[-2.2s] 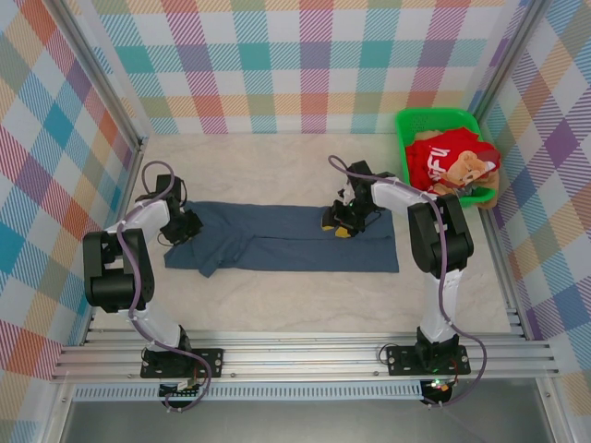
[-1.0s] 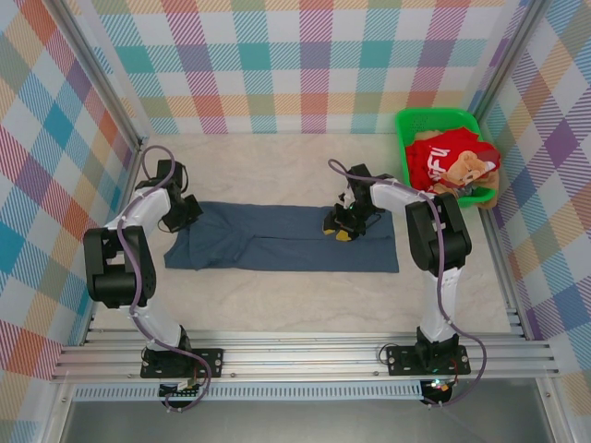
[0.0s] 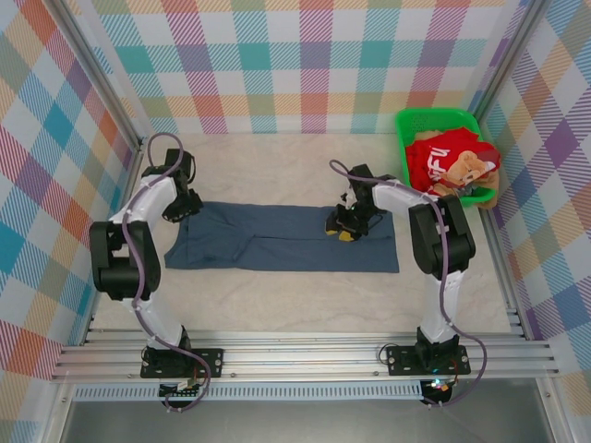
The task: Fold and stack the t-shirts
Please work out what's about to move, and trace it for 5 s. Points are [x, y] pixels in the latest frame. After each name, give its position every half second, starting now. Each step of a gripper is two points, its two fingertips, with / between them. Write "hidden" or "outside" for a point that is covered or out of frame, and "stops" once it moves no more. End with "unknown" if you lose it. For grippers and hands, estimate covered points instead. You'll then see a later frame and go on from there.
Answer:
robot's left gripper: [181, 217]/[189, 214] [238, 248]/[247, 246] [235, 253]/[246, 251] [244, 258]/[251, 256] [199, 219]/[200, 218] [197, 210]/[199, 209] [219, 228]/[222, 225] [242, 251]/[244, 250] [246, 256]/[249, 253] [255, 257]/[258, 254] [236, 247]/[240, 243]
robot's right gripper: [329, 233]/[340, 237] [331, 231]/[342, 236] [332, 236]/[343, 240] [332, 236]/[343, 240] [334, 238]/[344, 242] [339, 238]/[349, 241] [358, 210]/[367, 214] [360, 216]/[369, 219] [362, 220]/[371, 222] stops

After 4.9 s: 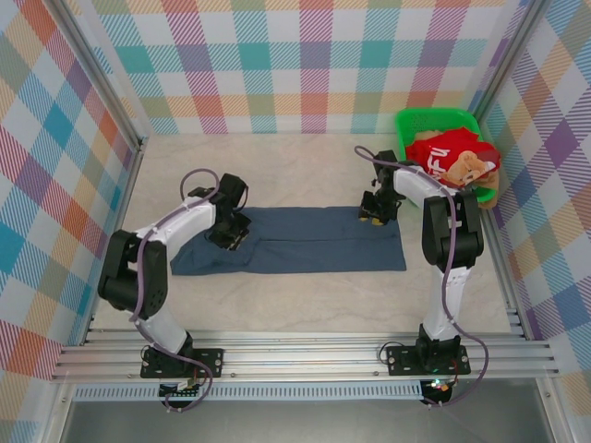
blue t-shirt: [289, 240] [295, 233] [312, 221] [308, 224] [299, 225] [293, 227] stops
robot's left gripper: [237, 244]/[241, 240] [239, 226]/[242, 222] [279, 174]/[282, 171] [294, 174]/[297, 170] [283, 173]/[288, 170] [268, 173]/[279, 168] [247, 239]/[259, 231] [264, 310]/[275, 301] [257, 318]/[268, 311] [259, 322]/[270, 317] [267, 313]/[278, 308]
robot's right gripper: [364, 219]/[373, 222] [362, 243]/[371, 246] [339, 278]/[348, 281] [296, 292]/[305, 295] [296, 294]/[306, 297] [292, 286]/[304, 290] [328, 255]/[342, 260] [346, 281]/[360, 287] stops

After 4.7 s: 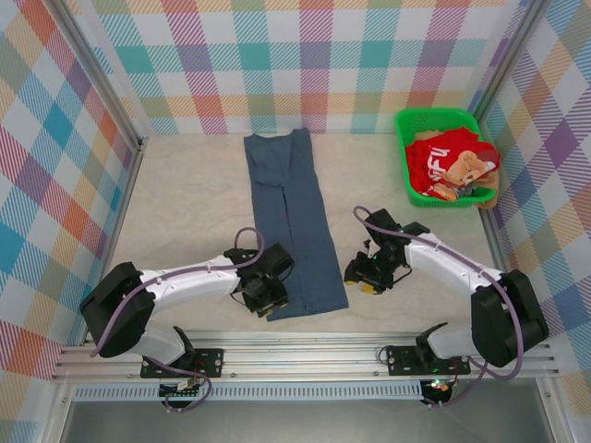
blue t-shirt: [293, 227] [293, 227] [293, 227] [287, 230] [282, 233] [281, 234] [280, 226] [280, 208] [280, 201] stops
robot's left gripper: [271, 311]/[281, 306] [265, 316]/[277, 311] [271, 312]/[272, 312] [252, 318]/[252, 318] [248, 321]/[249, 321] [249, 320]/[249, 320] [247, 304]/[247, 304] [245, 250]/[245, 250] [250, 210]/[250, 210] [245, 199]/[258, 191] [235, 261]/[245, 250]
robot's right gripper: [348, 283]/[362, 289] [349, 284]/[363, 290] [350, 287]/[363, 293] [327, 308]/[341, 311] [312, 314]/[324, 316] [318, 317]/[318, 317] [315, 306]/[315, 306] [310, 247]/[310, 247] [309, 208]/[310, 208] [304, 193]/[316, 199] [316, 239]/[329, 246]

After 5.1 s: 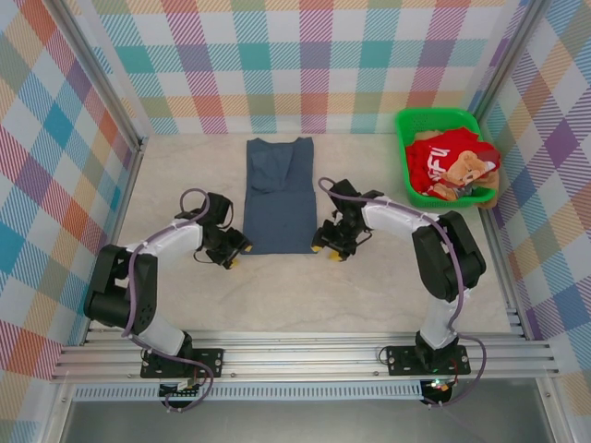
blue t-shirt: [280, 197] [282, 195] [283, 192] [283, 191] [287, 206] [296, 241] [299, 251] [300, 250] [299, 246] stops
robot's left gripper: [237, 261]/[247, 250] [244, 253]/[248, 250] [249, 245]/[249, 245] [249, 244]/[249, 244] [254, 248]/[254, 248] [261, 305]/[261, 305] [261, 276]/[261, 276] [259, 248]/[259, 248] [261, 222]/[261, 222] [257, 205]/[267, 196] [260, 258]/[272, 248]
robot's right gripper: [316, 249]/[329, 256] [309, 246]/[321, 252] [309, 244]/[317, 248] [312, 243]/[319, 246] [319, 249]/[320, 249] [340, 299]/[340, 299] [339, 275]/[340, 275] [336, 242]/[336, 243] [332, 222]/[333, 222] [328, 200]/[341, 208] [332, 230]/[341, 236]

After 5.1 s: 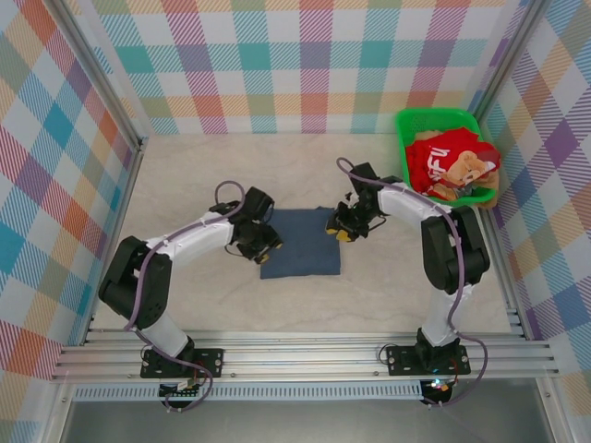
blue t-shirt: [299, 243] [295, 242] [275, 227] [271, 224] [270, 222] [235, 199] [200, 171] [192, 167] [192, 167] [192, 166] [190, 162]
robot's left gripper: [268, 256]/[277, 248] [297, 272]/[306, 260] [262, 261]/[267, 248] [278, 231]/[288, 219] [276, 241]/[289, 232] [231, 218]/[241, 207] [199, 186]/[205, 173] [200, 183]/[204, 169] [212, 179]/[217, 169] [217, 186]/[222, 176] [215, 175]/[220, 164]
robot's right gripper: [329, 232]/[337, 237] [316, 240]/[322, 244] [294, 219]/[304, 226] [326, 213]/[338, 220] [341, 232]/[353, 239] [352, 250]/[364, 258] [356, 257]/[368, 266] [356, 259]/[368, 268] [357, 261]/[369, 270] [357, 263]/[370, 272] [360, 265]/[373, 275]

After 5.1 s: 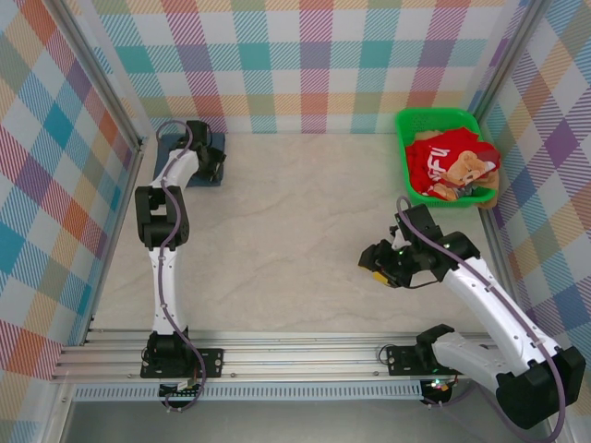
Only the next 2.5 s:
robot's left gripper: [215, 175]/[220, 164] [194, 154]/[211, 127] [146, 224]/[174, 197] [165, 254]/[197, 243] [176, 226]/[207, 218] [179, 225]/[210, 218]
robot's right gripper: [361, 266]/[373, 275] [361, 232]/[379, 242] [373, 188]/[403, 200] [403, 251]/[439, 253] [398, 228]/[431, 231] [395, 210]/[426, 212]

